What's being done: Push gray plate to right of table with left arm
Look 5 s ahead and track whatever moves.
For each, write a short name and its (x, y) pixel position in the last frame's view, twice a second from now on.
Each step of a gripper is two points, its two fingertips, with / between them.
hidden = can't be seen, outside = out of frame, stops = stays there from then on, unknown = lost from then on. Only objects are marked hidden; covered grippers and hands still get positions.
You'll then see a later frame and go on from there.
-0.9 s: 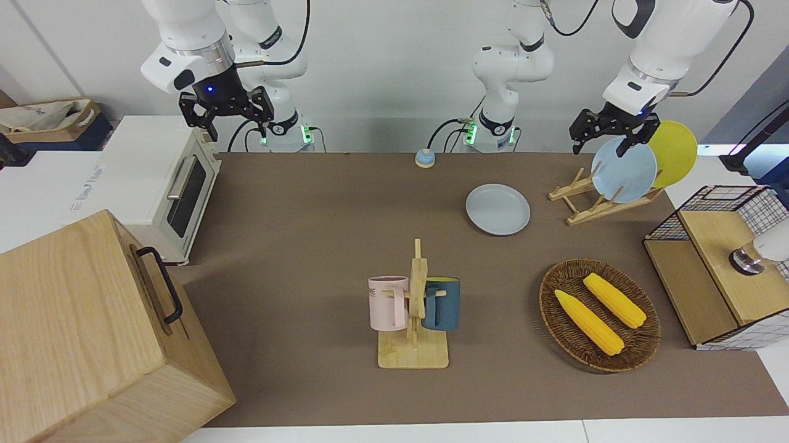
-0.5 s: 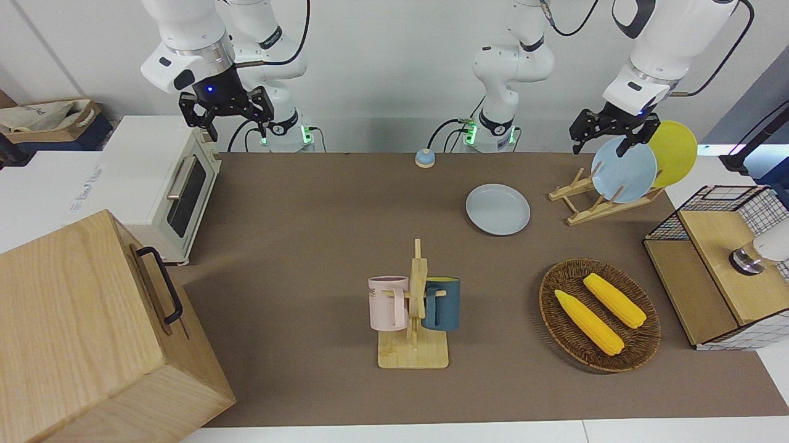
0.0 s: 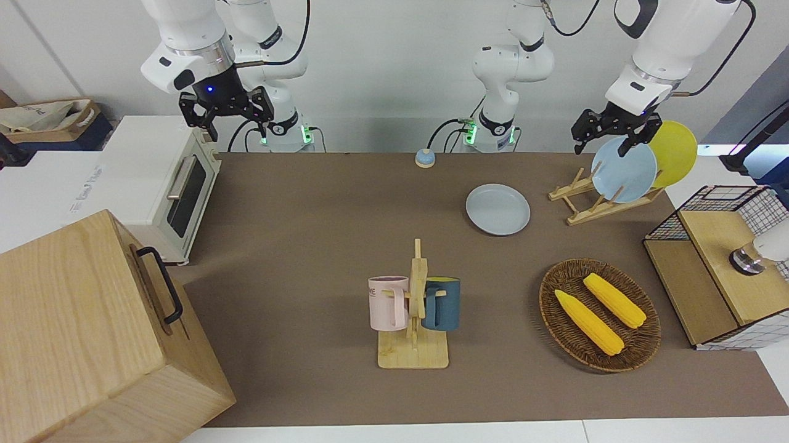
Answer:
gray plate: (498, 209) (498, 209) (498, 209) (498, 209) (498, 209) (498, 209) (498, 209) (498, 209) (497, 209) (477, 209) (441, 213)
robot's left gripper: (574, 150)/(613, 151) (561, 156)/(598, 157) (544, 162)/(577, 164) (531, 175)/(563, 176) (516, 186)/(546, 186) (513, 193)/(542, 193) (510, 201)/(538, 201) (516, 206)/(529, 205) (523, 206)/(525, 206) (489, 209)/(490, 209) (446, 213)/(447, 213)

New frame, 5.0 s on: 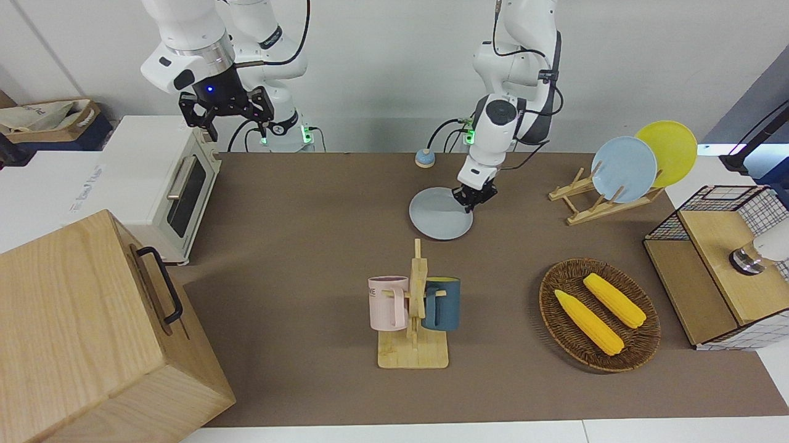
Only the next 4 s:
gray plate: (441, 213) (411, 216) (367, 220) (325, 215) (318, 216) stops
robot's left gripper: (446, 213)/(447, 213) (402, 215)/(403, 215) (369, 214)/(370, 214) (353, 208)/(354, 208) (345, 209)/(347, 208) (340, 212)/(360, 208) (364, 208)/(394, 203) (435, 185)/(468, 182) (536, 151)/(571, 151)

